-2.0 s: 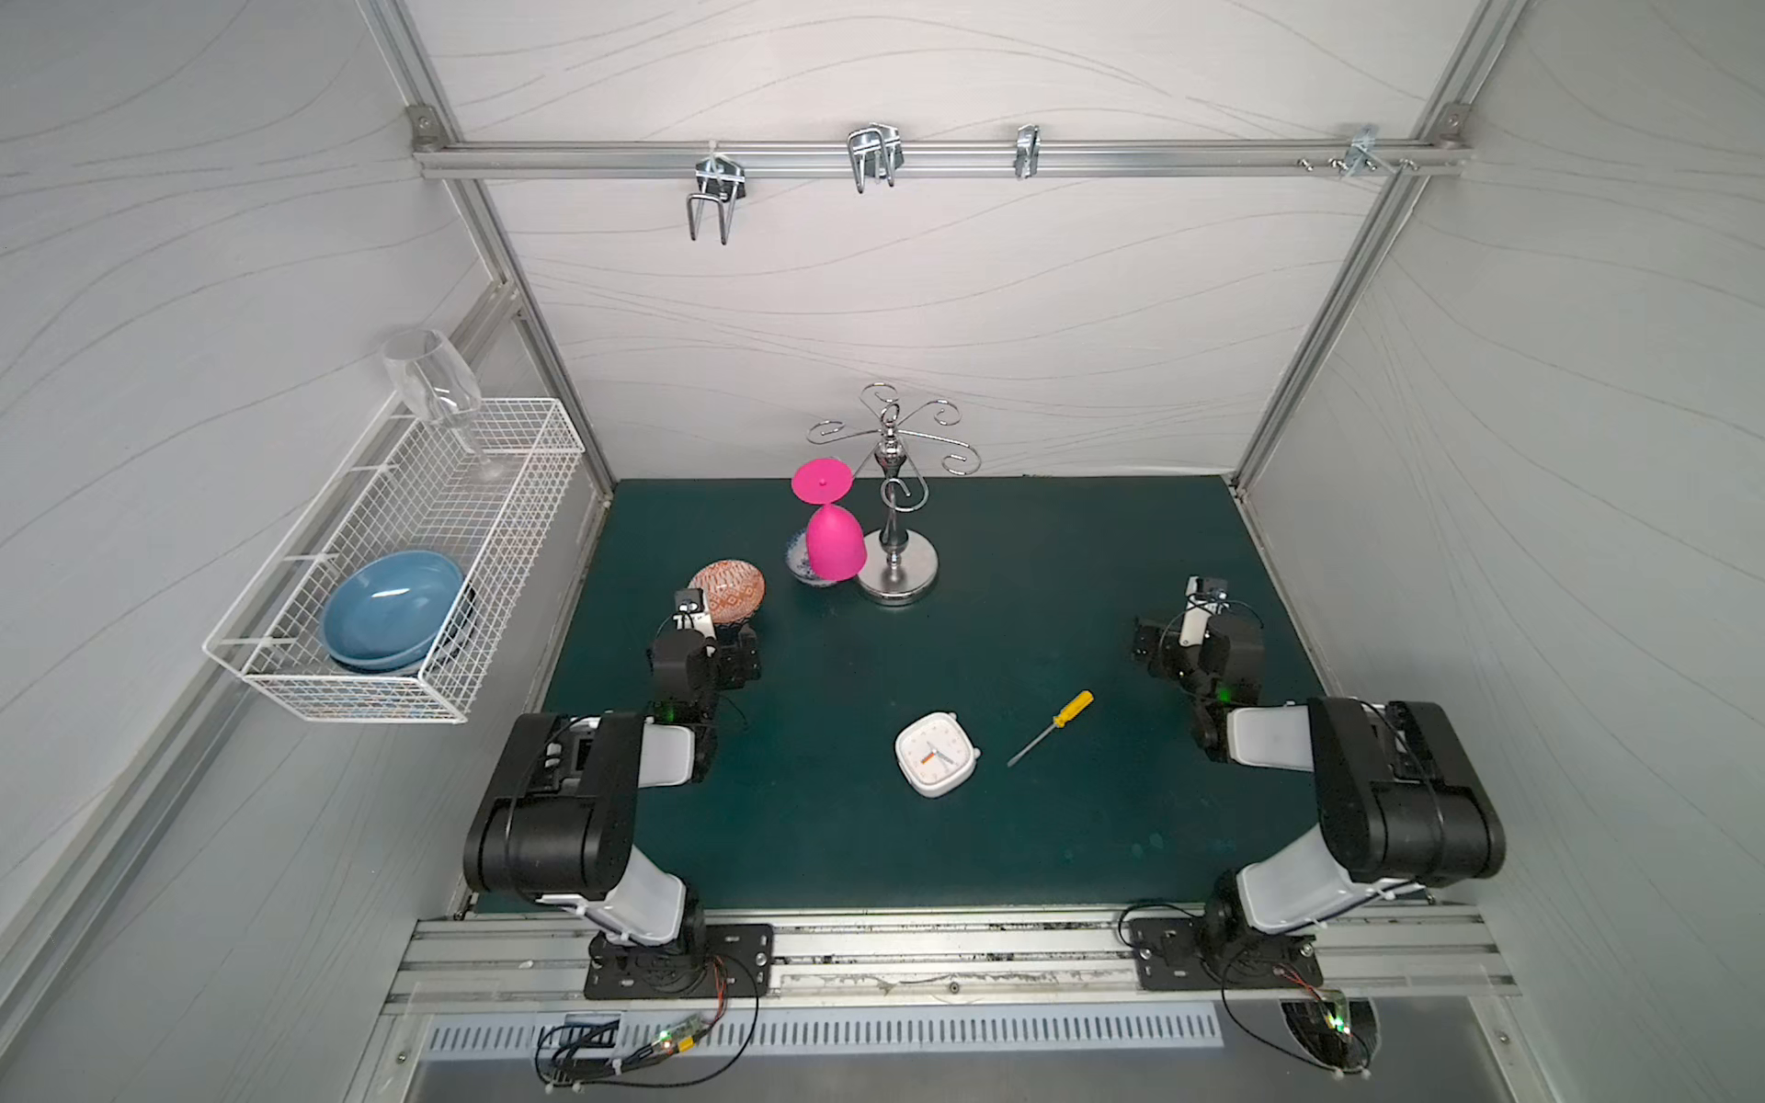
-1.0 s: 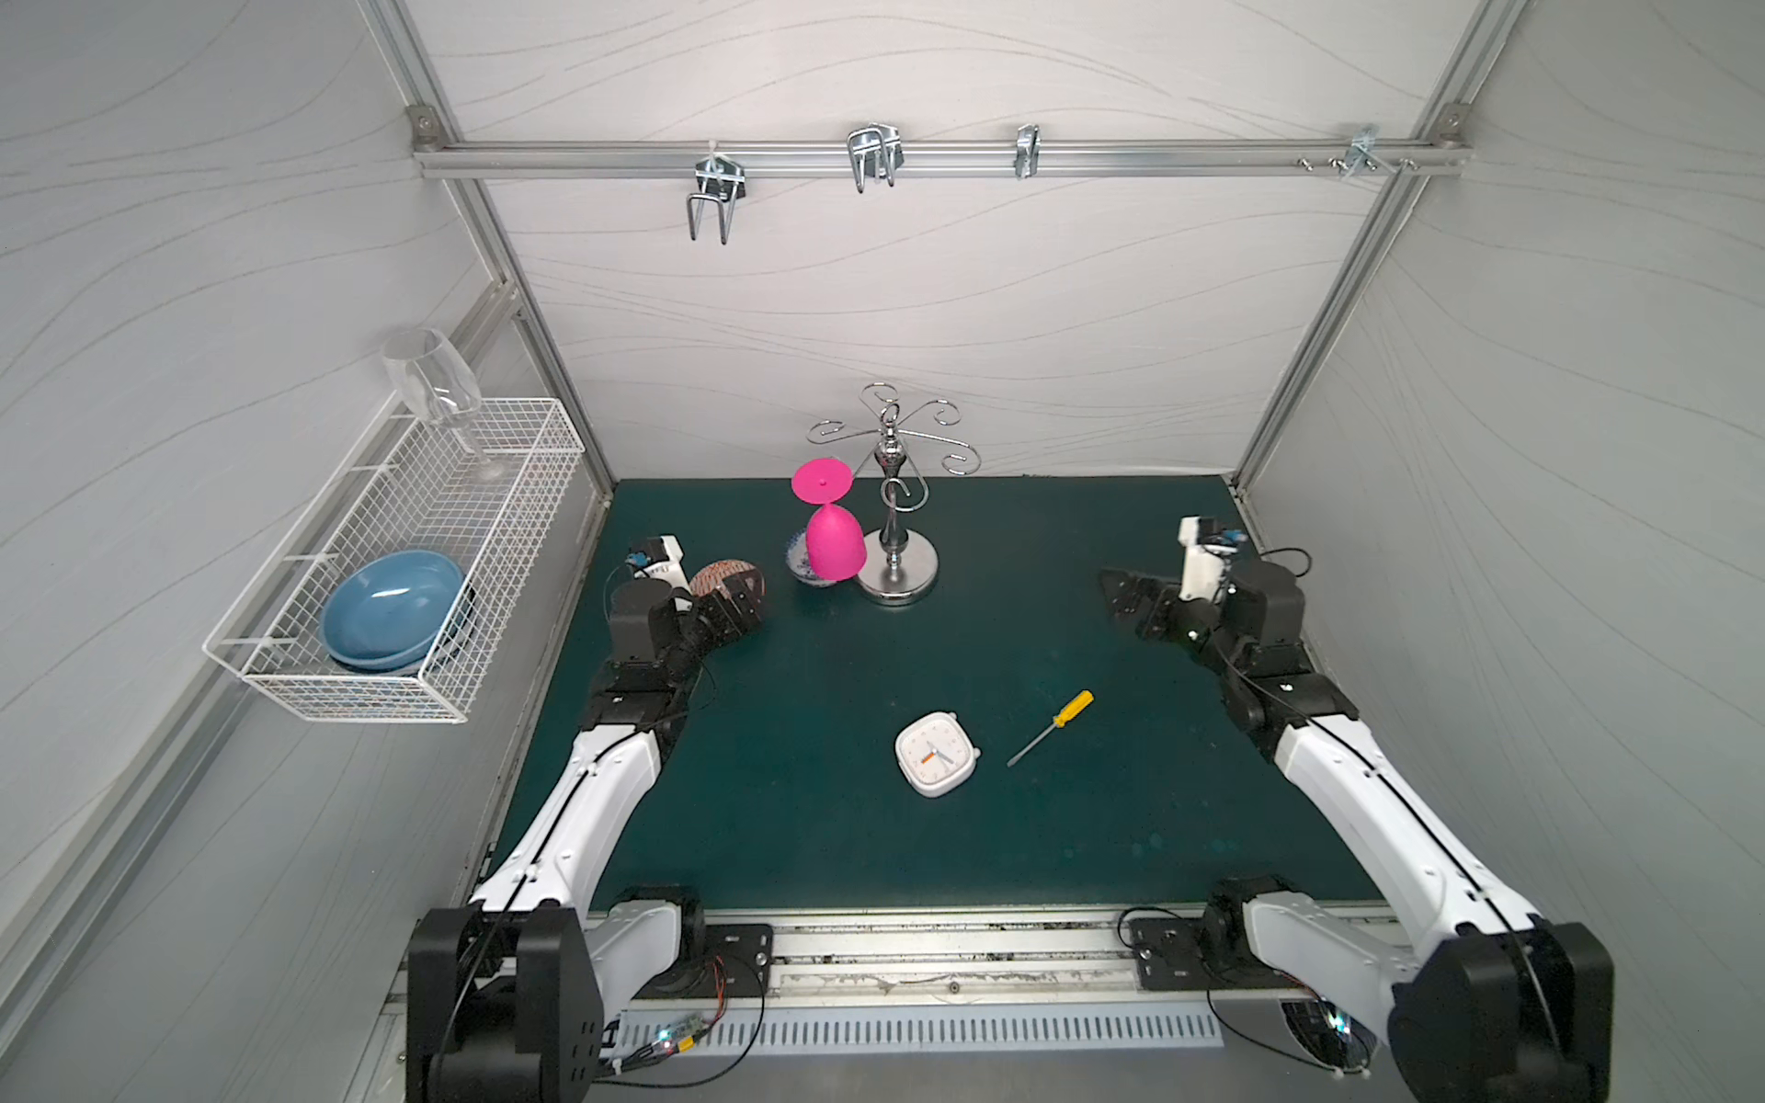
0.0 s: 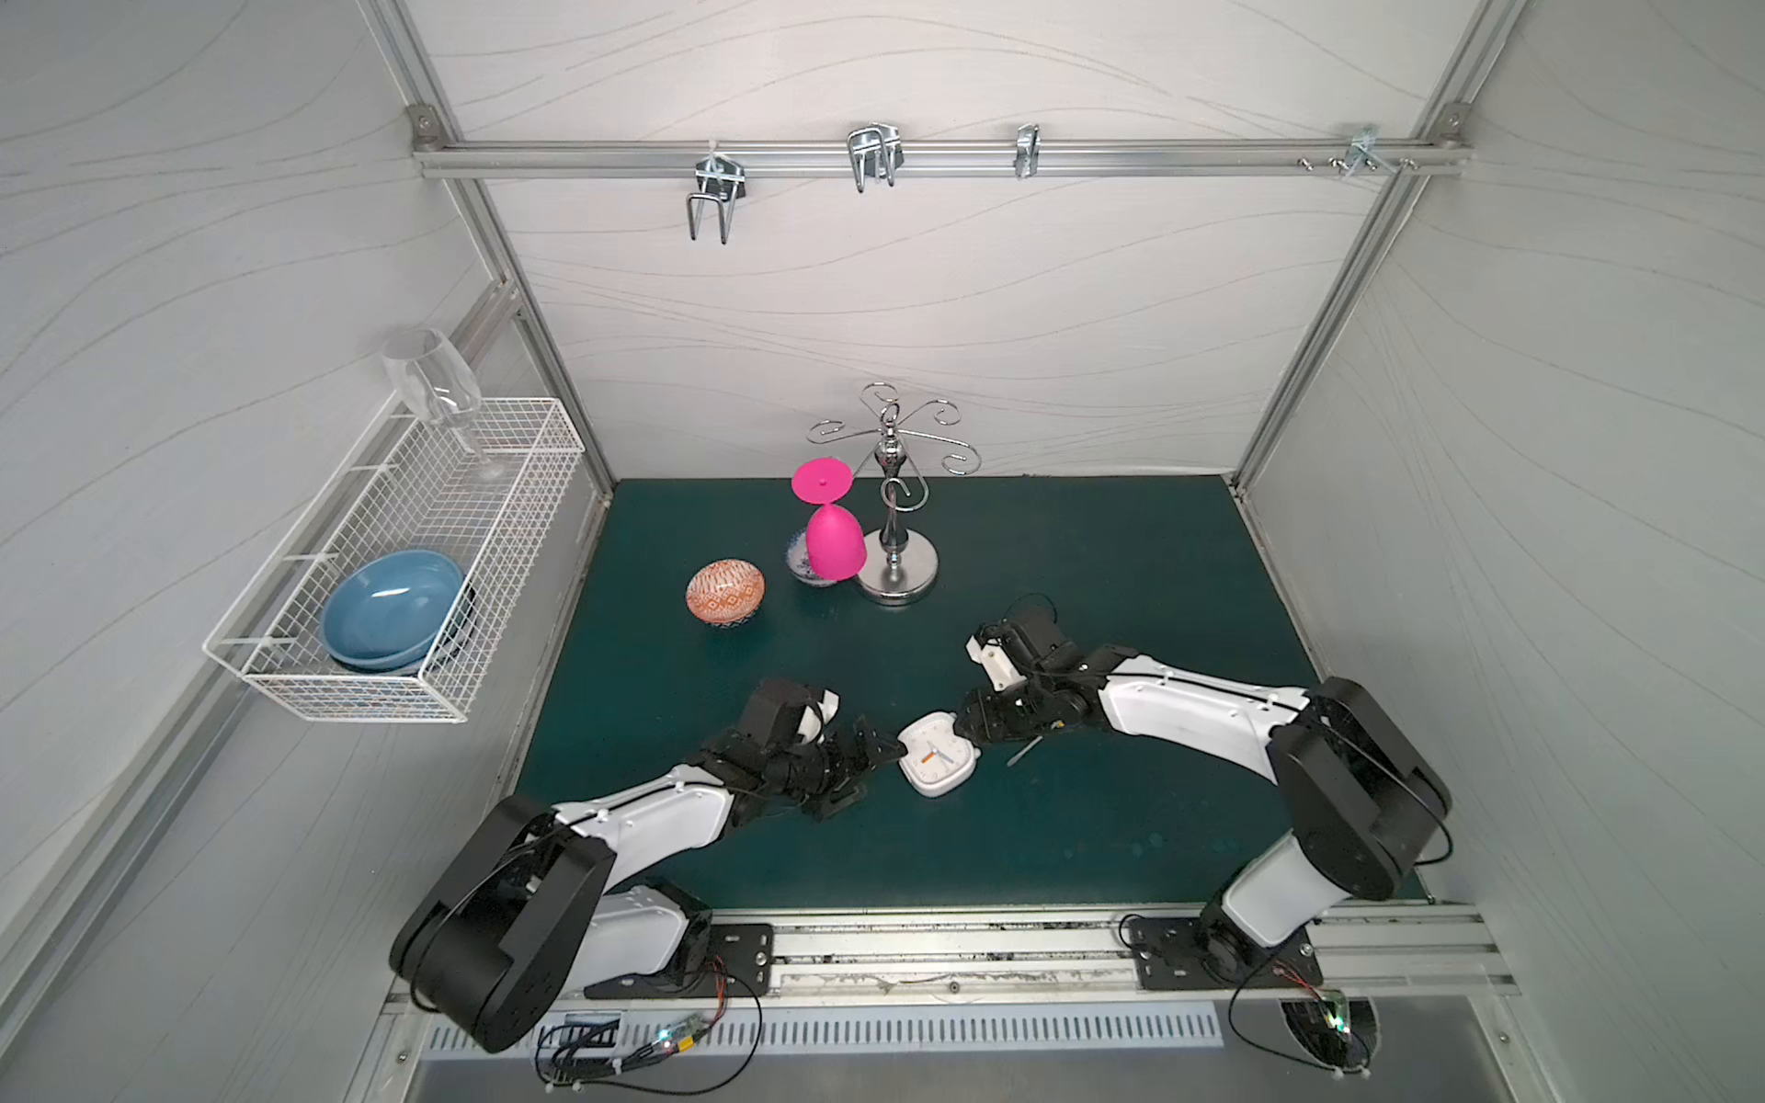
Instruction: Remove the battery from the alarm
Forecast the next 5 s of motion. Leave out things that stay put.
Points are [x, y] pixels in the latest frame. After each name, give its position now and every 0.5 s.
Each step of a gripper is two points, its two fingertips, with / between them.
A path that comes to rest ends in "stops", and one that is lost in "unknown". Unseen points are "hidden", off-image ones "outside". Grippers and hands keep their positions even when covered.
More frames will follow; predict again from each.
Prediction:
white alarm clock: [935, 753] [940, 753] [942, 748] [946, 733] [995, 736] [1005, 747] [1010, 735] [1028, 704] [1024, 662] [989, 662] [979, 664]
white battery cover: hidden hidden hidden hidden hidden hidden hidden [1023, 700] [1013, 673] [978, 675] [971, 678]
left gripper: [885, 728]/[902, 750] [941, 733]/[919, 769] [947, 737]/[923, 767] [952, 736]/[932, 756] [993, 723]/[994, 750] [997, 735]/[999, 762] [986, 733]/[994, 758] [927, 756]/[956, 754] [901, 704]/[901, 730] [936, 667]/[936, 698] [964, 652]/[955, 685]
right gripper: [957, 720]/[971, 736] [959, 725]/[973, 741] [956, 722]/[970, 738] [1012, 648]/[1018, 681] [1028, 692]/[1056, 764] [1007, 714]/[1035, 778] [1009, 714]/[1030, 758] [1035, 684]/[1052, 726] [1033, 651]/[1050, 687] [1000, 653]/[1018, 687] [988, 656]/[1007, 689]

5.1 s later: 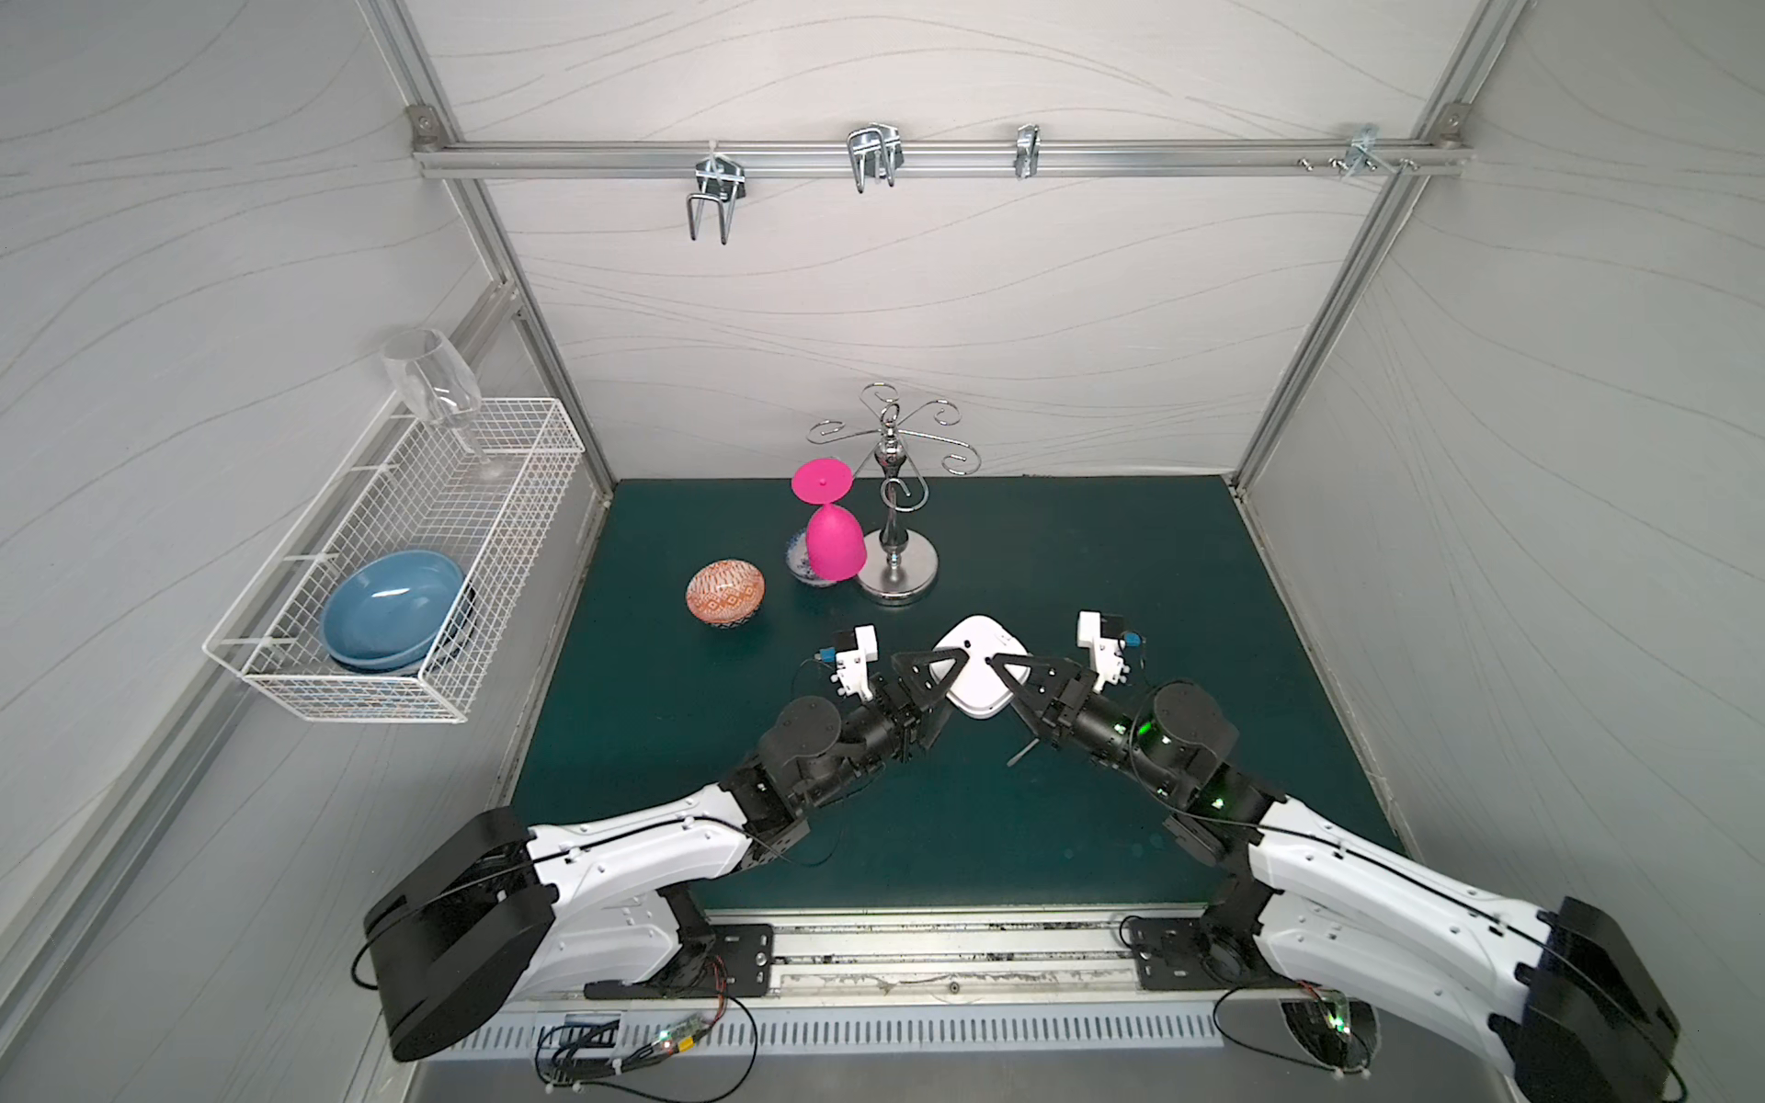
white alarm clock: [979, 665] [982, 662] [928, 667] [928, 735] [932, 748] stops
white battery cover: [971, 678] [973, 676] [922, 683] [930, 750] [932, 761] stops
left gripper: [968, 651]/[957, 684] [978, 651]/[965, 684] [927, 659]/[911, 686] [933, 725]/[914, 748] [935, 737]/[918, 759] stops
right gripper: [987, 656]/[1007, 689] [992, 654]/[1009, 687] [1029, 654]/[1048, 684] [995, 694]/[1001, 727] [932, 731]/[957, 750] stops

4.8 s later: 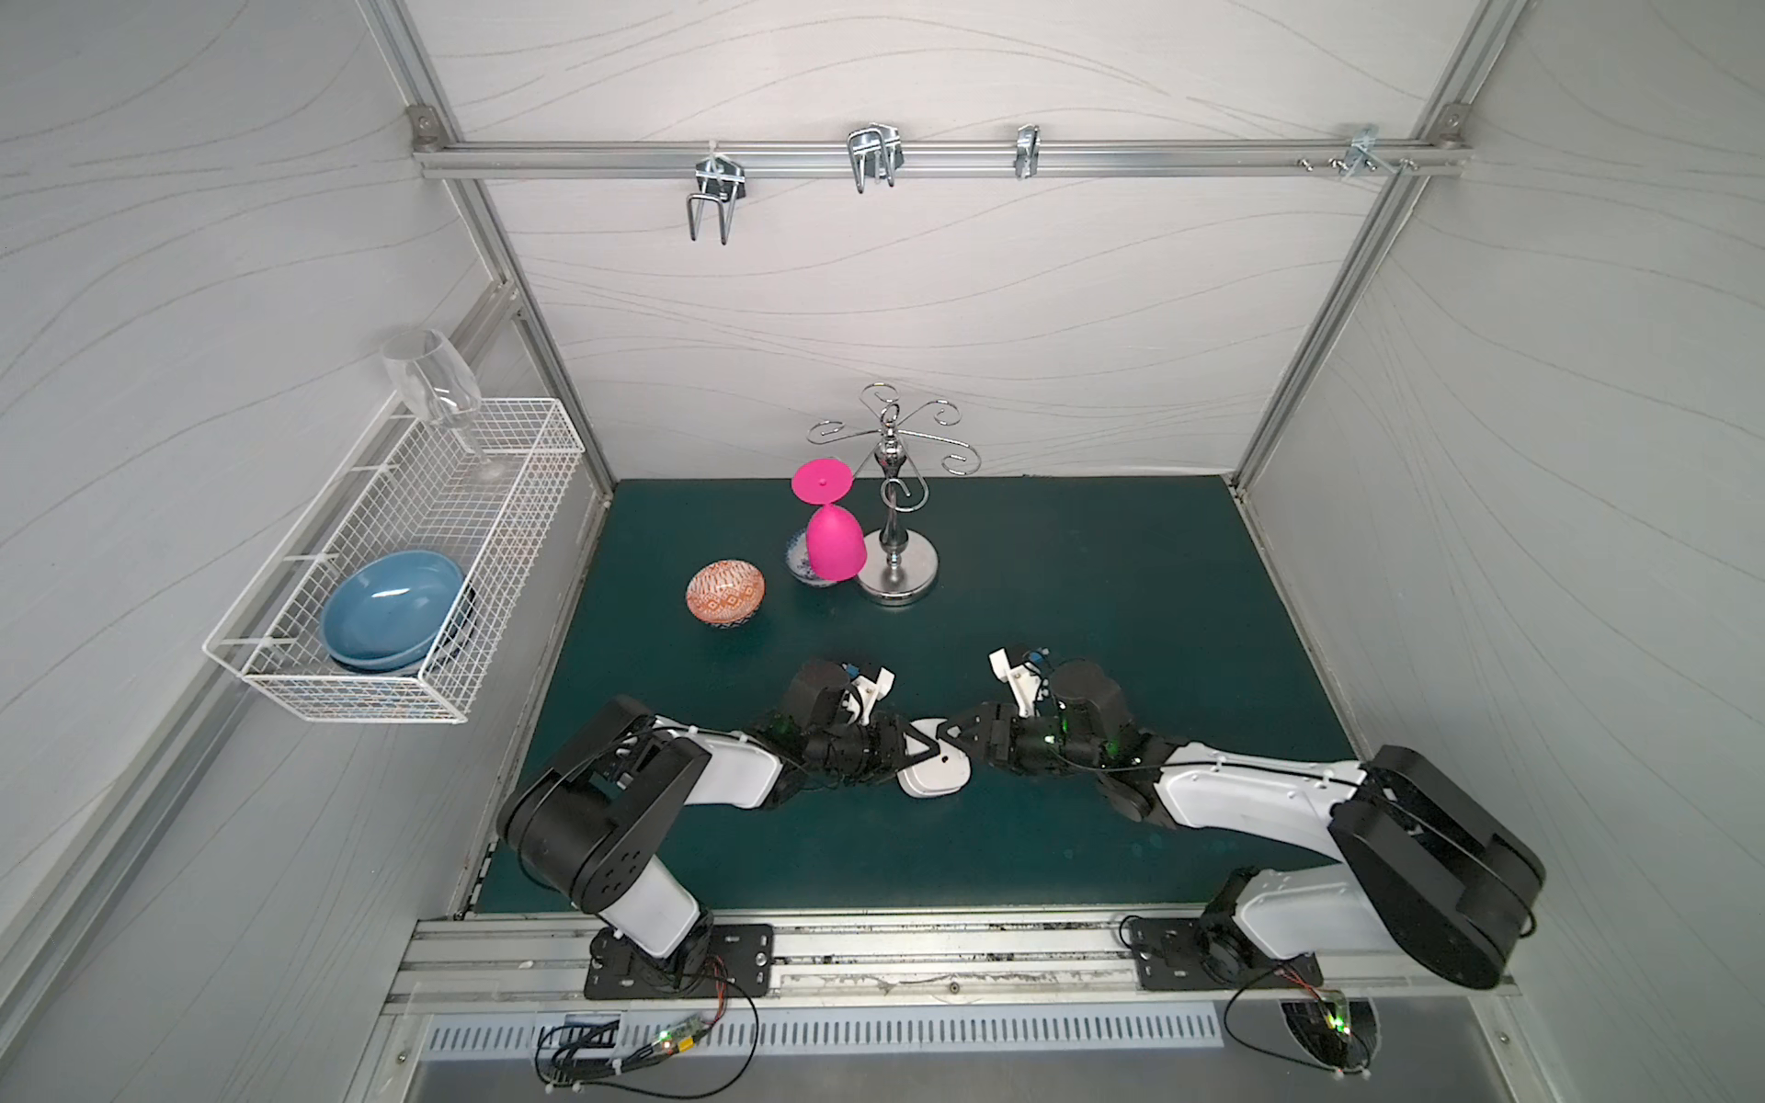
white alarm clock: [935, 756] [935, 756] [935, 756] [934, 755] [932, 753] [934, 755] [930, 752] [929, 750] [929, 743] [916, 722] [887, 719]
white battery cover: [935, 769] [935, 769] [935, 769] [935, 768] [935, 767] [938, 765] [938, 760] [946, 750] [947, 743] [936, 736] [932, 733]
left gripper: [938, 747]/[921, 767] [938, 747]/[921, 767] [938, 747]/[921, 767] [938, 746]/[920, 766] [938, 745]/[919, 764] [937, 746]/[921, 766] [934, 742]/[918, 763] [935, 739]/[916, 761] [936, 738]/[917, 756] [925, 731]/[908, 742] [900, 728]/[883, 740]
right gripper: [940, 731]/[960, 747] [935, 742]/[957, 758] [933, 740]/[955, 758] [938, 739]/[956, 756] [947, 739]/[959, 753] [951, 738]/[962, 752] [950, 734]/[961, 748] [943, 722]/[957, 736] [984, 726]/[997, 743] [1022, 729]/[1034, 752] [1037, 731]/[1048, 756]

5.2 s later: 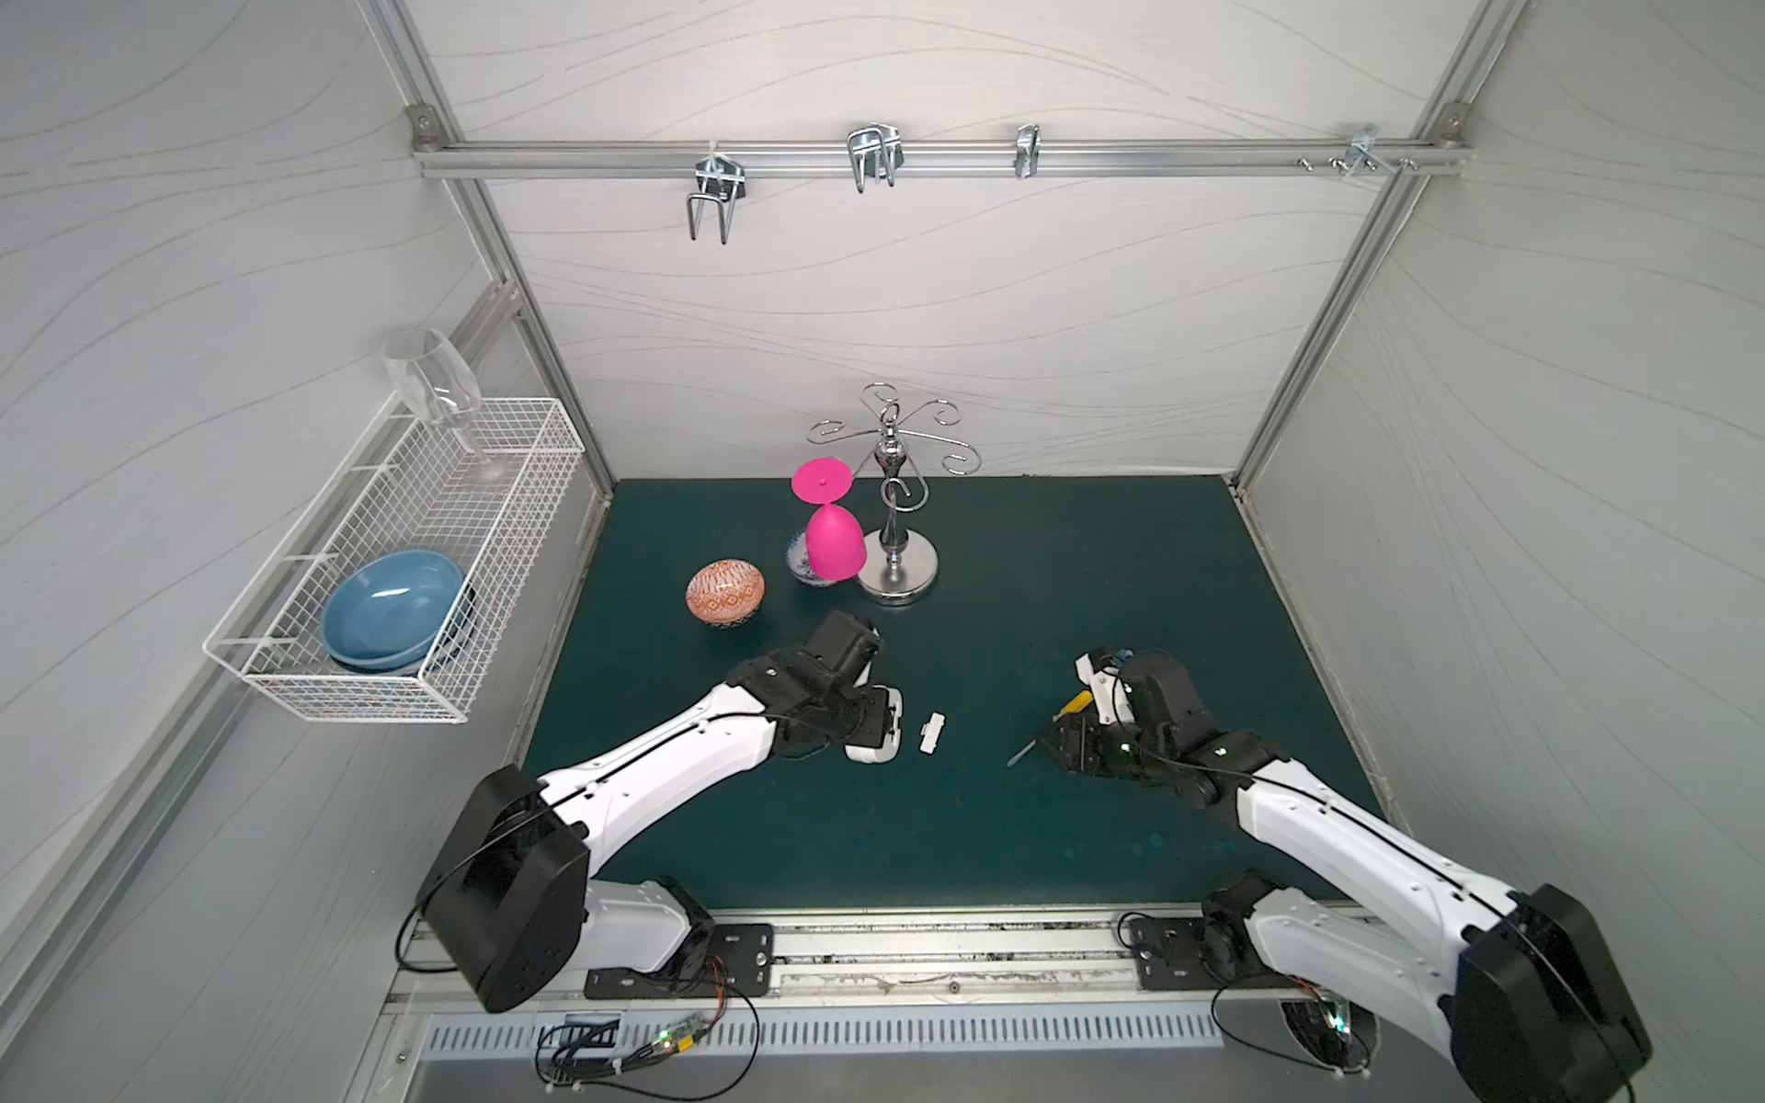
left gripper: [885, 728]/[869, 742] [905, 728]/[882, 745] [887, 731]/[867, 750] [836, 733]/[844, 759] [844, 768]/[852, 801] [842, 741]/[853, 773] [841, 721]/[851, 749] [849, 717]/[854, 740] [847, 717]/[852, 742] [862, 721]/[865, 747] [932, 737]/[929, 769]
right gripper: [1037, 731]/[1048, 756] [1026, 733]/[1040, 756] [1010, 742]/[1021, 764] [934, 707]/[951, 728] [880, 717]/[905, 728] [909, 719]/[931, 732] [980, 718]/[997, 738] [1056, 715]/[1074, 729] [1043, 699]/[1061, 712] [1035, 690]/[1056, 699] [1037, 675]/[1052, 686]

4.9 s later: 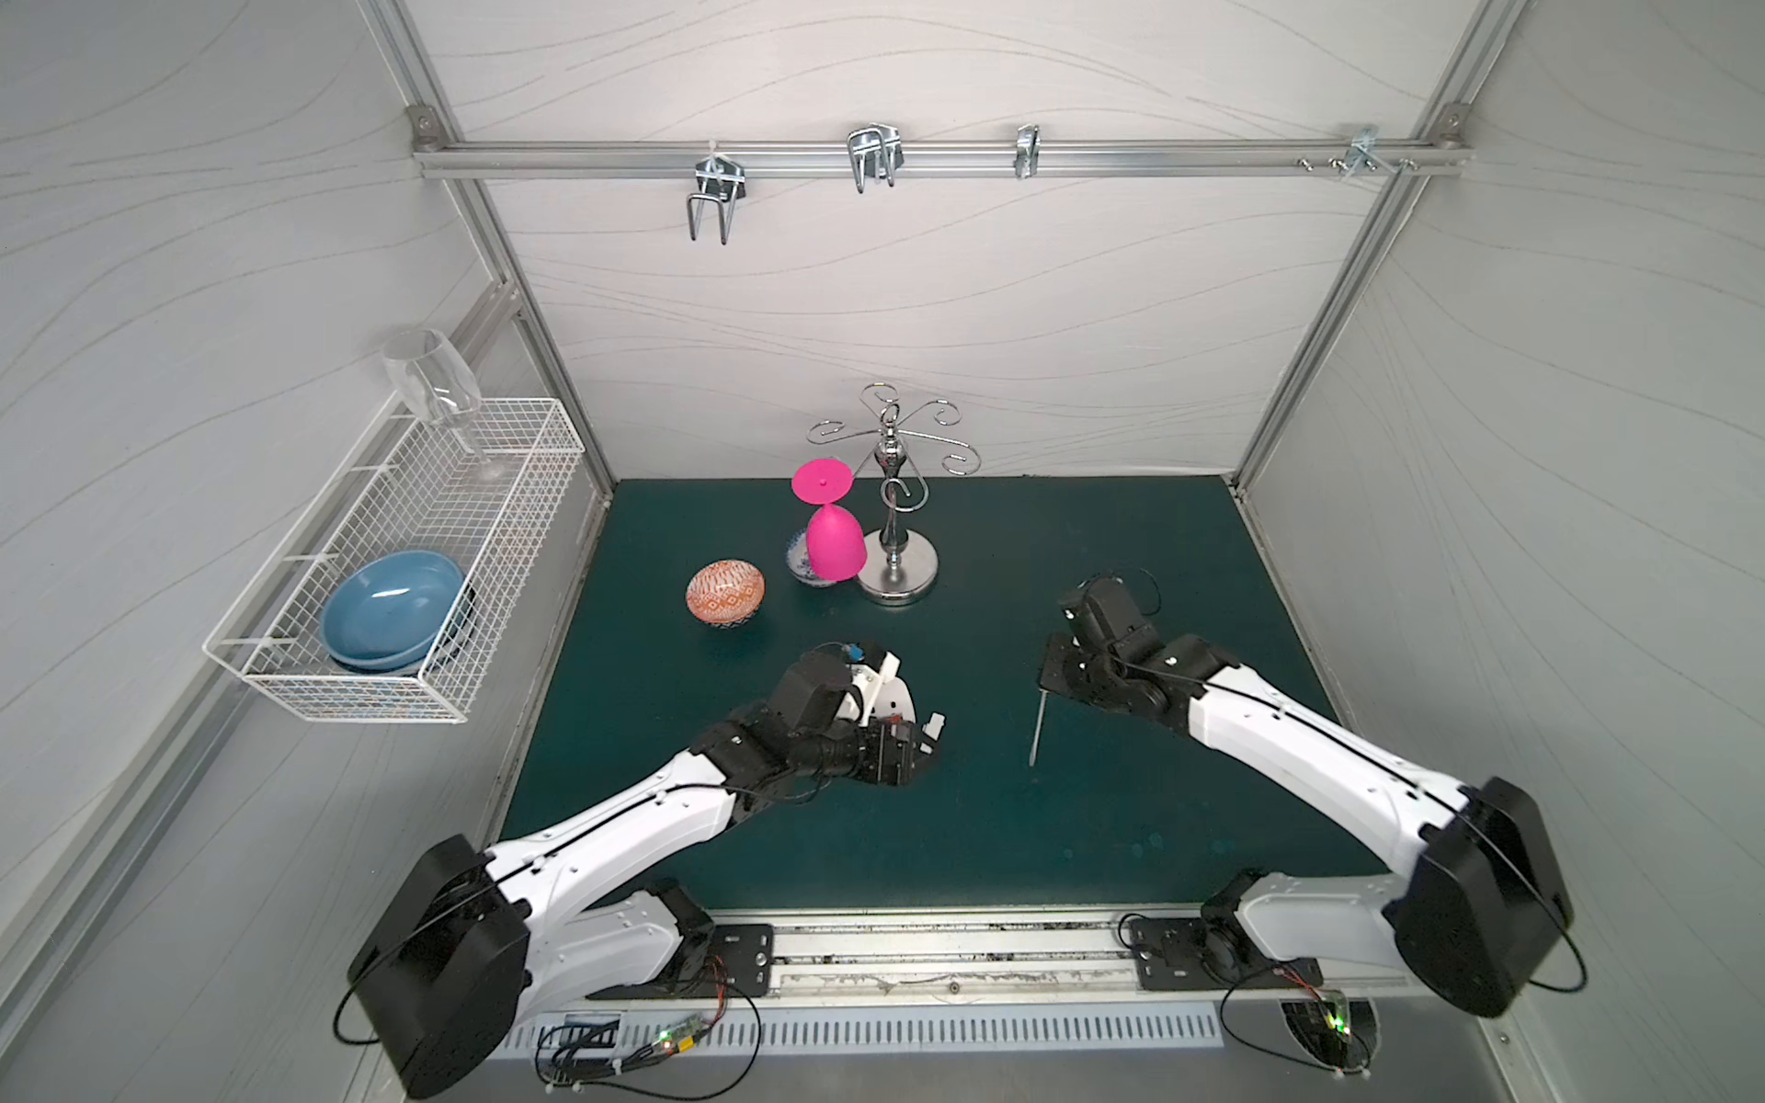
yellow-handled screwdriver: [1042, 706] [1023, 718] [1013, 721] [1012, 721] [1012, 724] [997, 707] [957, 685] [923, 674] [916, 671] stops
left gripper: [921, 736]/[918, 769] [976, 738]/[972, 767] [1005, 736]/[998, 763] [1007, 736]/[998, 763] [1003, 742]/[990, 768] [943, 725]/[928, 751] [873, 714]/[870, 738] [847, 717]/[852, 736] stops
right gripper: [1040, 673]/[1056, 684] [1024, 683]/[1037, 696] [1016, 685]/[1027, 699] [1017, 686]/[1026, 702] [1021, 690]/[1026, 713] [1003, 681]/[1008, 702] [957, 669]/[964, 687] [920, 663]/[929, 680] stops

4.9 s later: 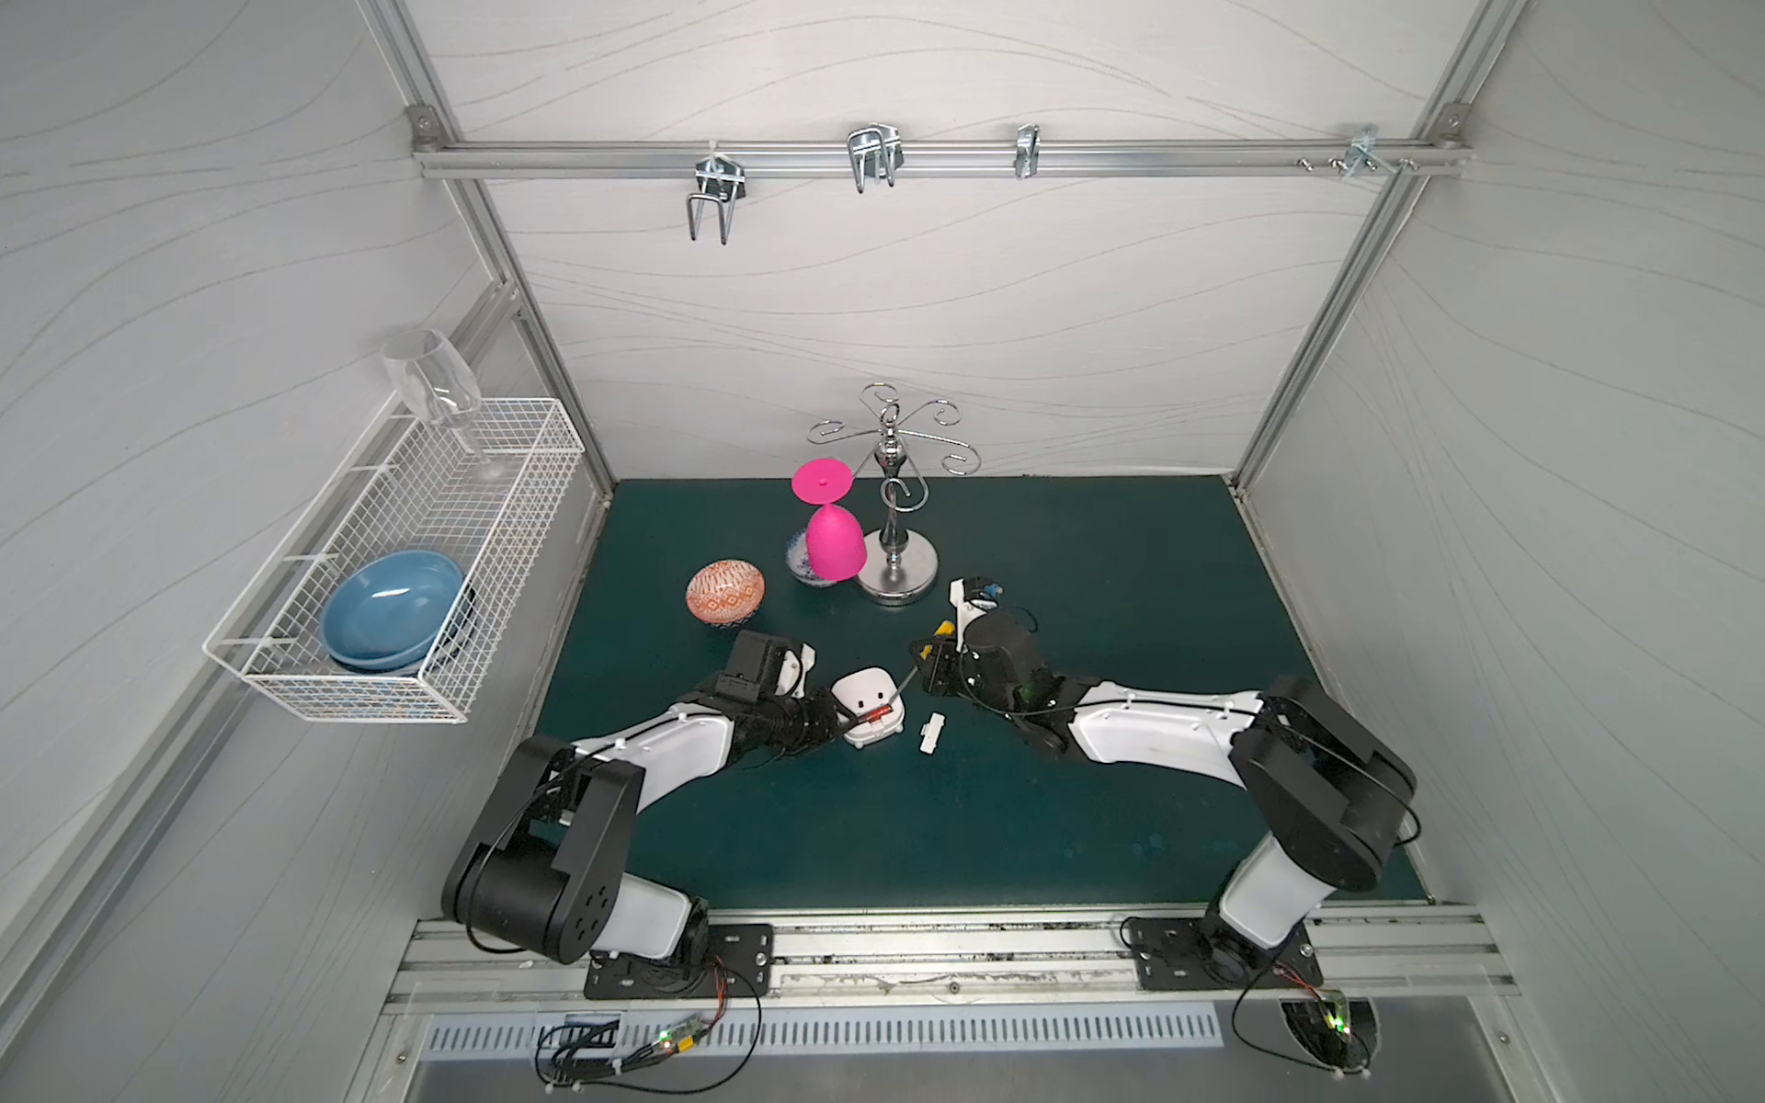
red battery: [874, 714] [872, 716] [878, 713] [890, 706] [899, 702] [902, 700] [902, 700] hidden hidden [985, 642] [1028, 735]
yellow-handled screwdriver: [916, 665] [904, 665] [1003, 669] [1064, 709] [1078, 738] stops
right gripper: [918, 651]/[927, 670] [911, 655]/[922, 672] [1003, 648]/[1014, 665] [1054, 686]/[1074, 690] [1063, 716]/[1088, 712] [1039, 704]/[1065, 705] [947, 695]/[973, 709] [893, 701]/[914, 712] [892, 695]/[910, 702] [970, 643]/[984, 656] [927, 709]/[949, 728]

